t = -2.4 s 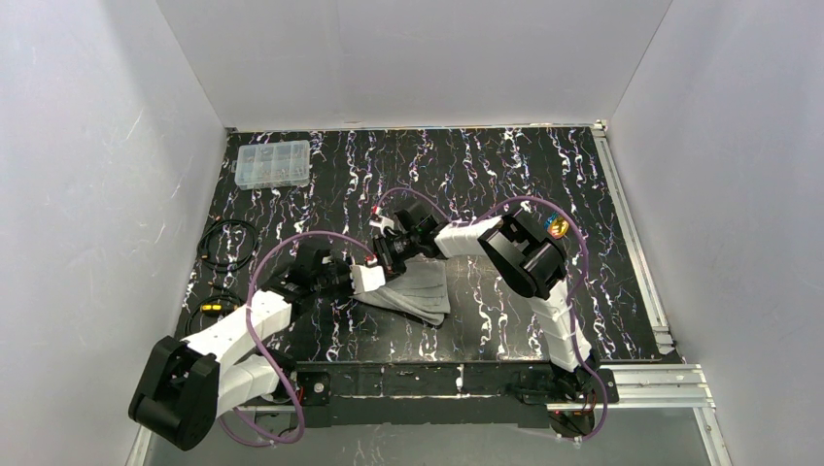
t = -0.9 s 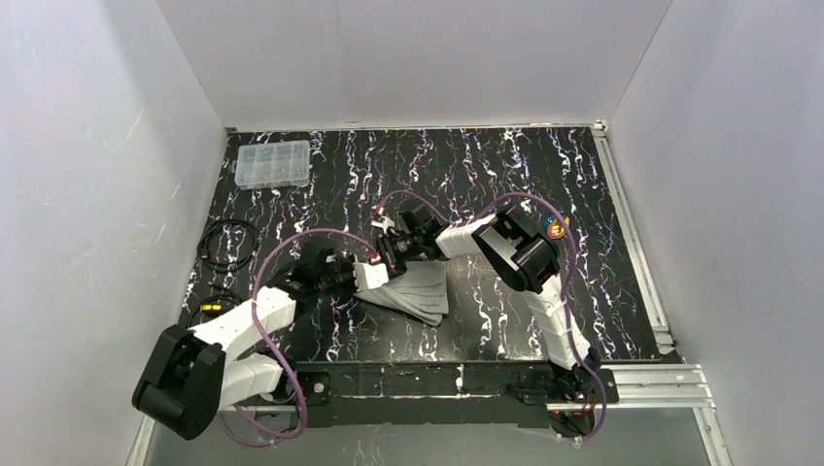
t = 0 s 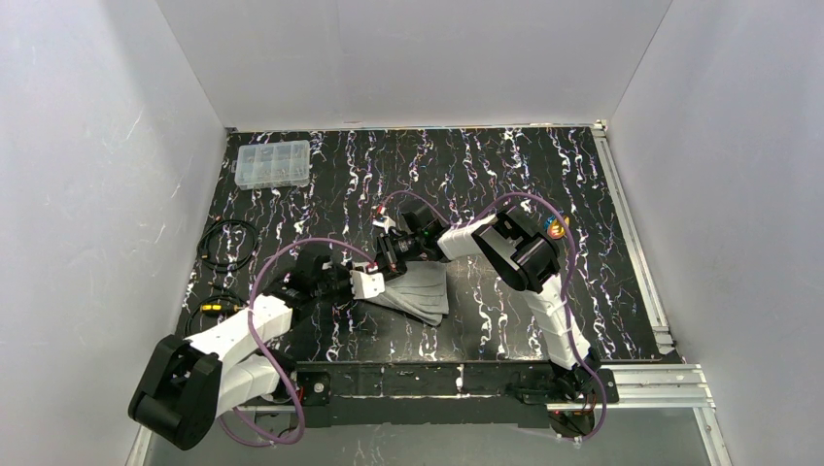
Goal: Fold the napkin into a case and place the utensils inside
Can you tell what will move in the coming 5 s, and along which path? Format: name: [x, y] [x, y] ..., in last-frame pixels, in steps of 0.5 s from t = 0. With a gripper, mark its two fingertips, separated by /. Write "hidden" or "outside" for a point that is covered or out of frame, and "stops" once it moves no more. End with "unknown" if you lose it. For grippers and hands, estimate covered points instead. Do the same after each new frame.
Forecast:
left gripper: [358, 290]/[357, 297] [358, 288]/[357, 295] [357, 290]/[356, 298] [359, 290]/[358, 297] [359, 286]/[359, 294] [358, 283]/[358, 291] [356, 281]/[357, 289] [356, 279]/[357, 286] stops
right gripper: [385, 278]/[391, 277] [386, 278]/[392, 277] [384, 279]/[391, 278] [386, 278]/[392, 277] [386, 278]/[393, 277] [385, 279]/[391, 278] [380, 280]/[387, 280] [373, 281]/[380, 282] stops

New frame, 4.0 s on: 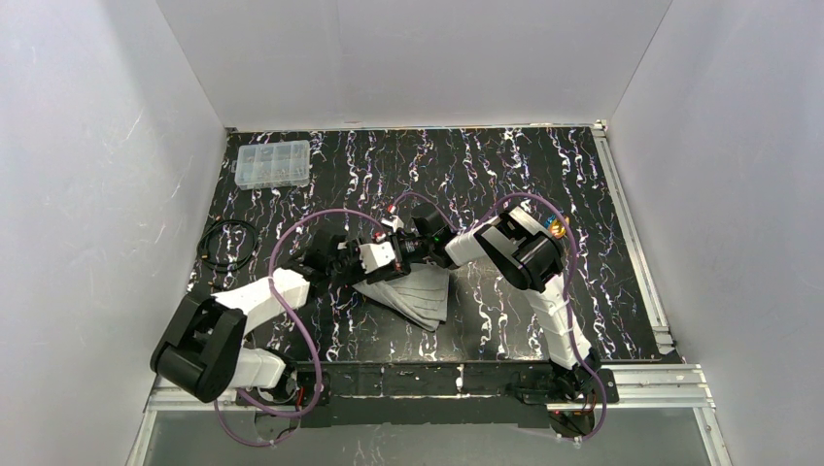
right gripper: [367, 282]/[373, 283] [367, 282]/[373, 283] [368, 282]/[373, 283] [368, 282]/[373, 283] [370, 283]/[375, 285] [371, 284]/[376, 285] [371, 281]/[377, 281] [373, 280]/[379, 280] [379, 277]/[386, 278] stops

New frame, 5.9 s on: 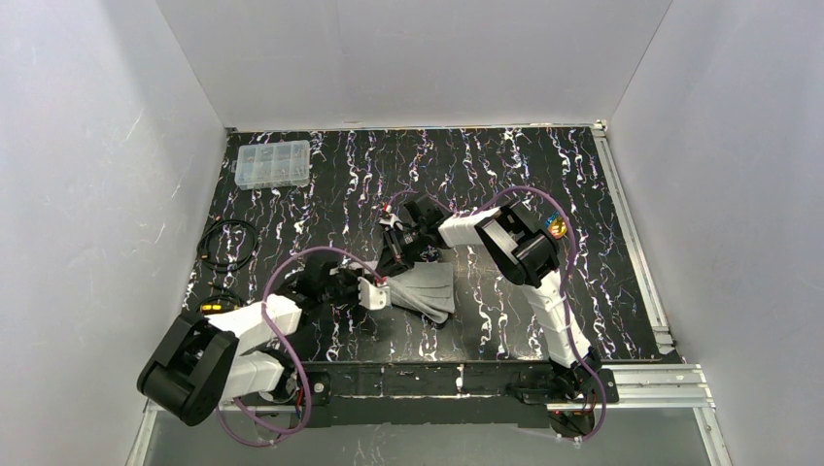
right gripper: [377, 272]/[385, 275] [379, 269]/[388, 273] [380, 270]/[388, 273] [381, 270]/[389, 273] [382, 270]/[390, 273] [375, 265]/[386, 268] [368, 259]/[383, 263] [397, 252]/[413, 258] [439, 266]/[453, 281] [436, 300]/[450, 312] [427, 308]/[440, 319]

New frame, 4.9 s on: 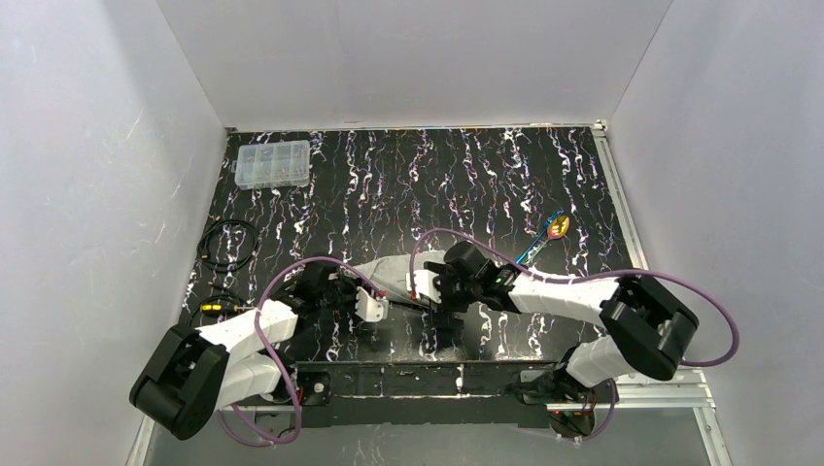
right gripper: [429, 310]/[443, 322] [422, 301]/[431, 309] [425, 296]/[433, 301] [428, 292]/[435, 292] [425, 290]/[430, 290] [423, 286]/[429, 285] stops

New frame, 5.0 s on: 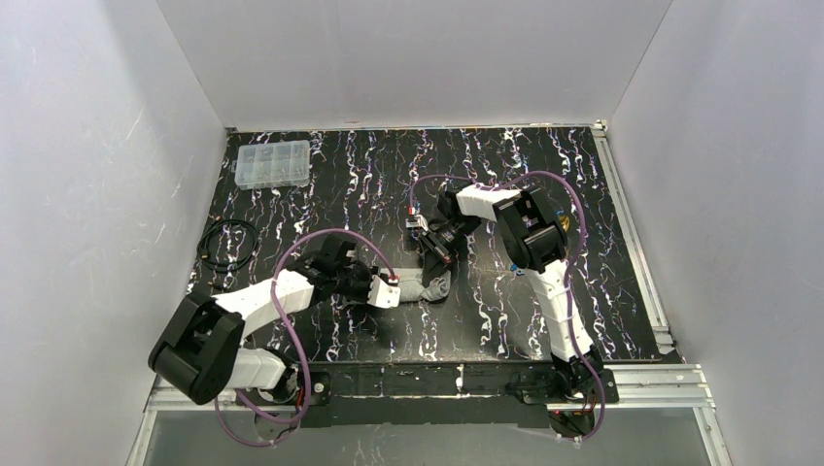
left gripper: [372, 281]/[367, 295] [375, 277]/[368, 290] [375, 277]/[368, 290] [375, 277]/[368, 290] [375, 277]/[368, 290] [374, 277]/[368, 290] [372, 278]/[366, 291] [370, 279]/[364, 292] [368, 281]/[362, 294] [361, 282]/[356, 294] [348, 281]/[346, 292]
right gripper: [424, 286]/[429, 283] [422, 272]/[427, 272] [431, 256]/[436, 259] [425, 257]/[430, 259] [420, 257]/[424, 260] [417, 286]/[422, 289] [427, 288]/[432, 290] [413, 286]/[419, 287] [394, 285]/[400, 286] [381, 286]/[388, 287] [379, 290]/[385, 291]

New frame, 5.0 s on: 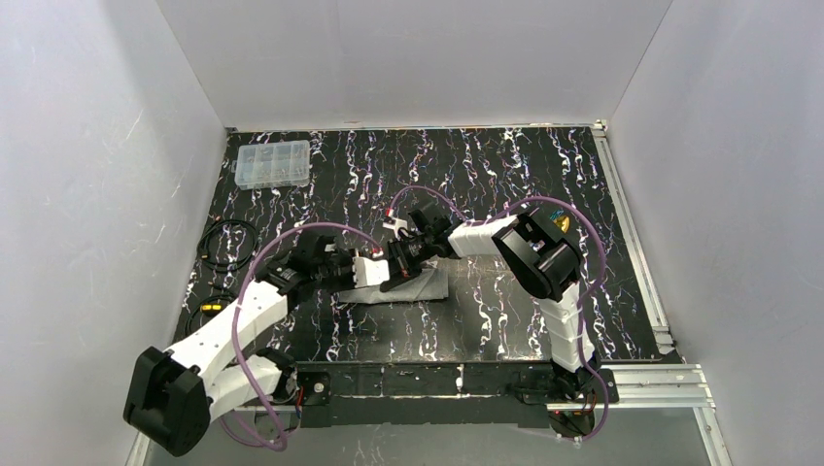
left gripper: [348, 281]/[346, 292] [346, 290]/[345, 300] [349, 290]/[348, 300] [350, 285]/[349, 296] [349, 283]/[349, 293] [349, 282]/[349, 292] [349, 279]/[350, 288] [349, 277]/[351, 286] [353, 273]/[354, 282] stops
right gripper: [379, 290]/[385, 291] [381, 290]/[388, 290] [383, 290]/[390, 289] [383, 283]/[392, 282] [380, 271]/[389, 270] [365, 286]/[374, 284] stops

